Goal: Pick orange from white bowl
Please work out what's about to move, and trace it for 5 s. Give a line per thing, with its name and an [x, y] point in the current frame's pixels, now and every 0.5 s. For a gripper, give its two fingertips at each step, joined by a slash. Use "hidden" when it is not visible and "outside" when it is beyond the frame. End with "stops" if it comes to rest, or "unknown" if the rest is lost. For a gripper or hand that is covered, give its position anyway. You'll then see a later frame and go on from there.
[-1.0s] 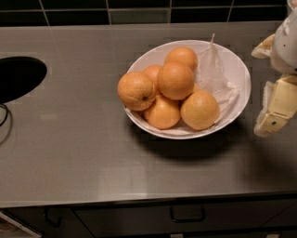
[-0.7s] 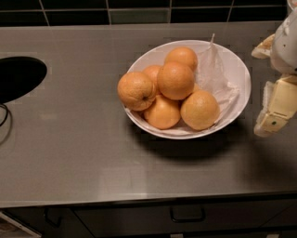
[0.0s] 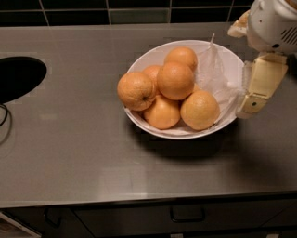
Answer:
robot gripper: [241, 115]/[231, 34] [227, 109]/[212, 29] [221, 108]/[207, 28] [213, 106]/[199, 31] [204, 104]/[191, 34] [196, 103]/[183, 40] [192, 102]/[180, 44] [190, 102]/[179, 48] [189, 101]/[179, 50] [188, 102]/[178, 51] [186, 102]/[177, 53]

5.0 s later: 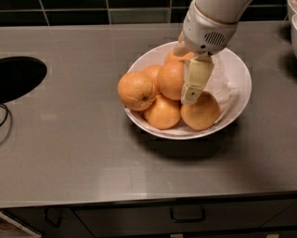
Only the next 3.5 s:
orange: [176, 80] [176, 80] [176, 80] [176, 80] [176, 80] [176, 80] [176, 80] [182, 66]
robot gripper: [186, 102]/[177, 53] [185, 102]/[177, 55] [184, 99]/[177, 58] [178, 99]/[172, 62] [176, 99]/[171, 64] [176, 99]/[171, 65] [175, 99]/[171, 65] [181, 87]/[177, 49]

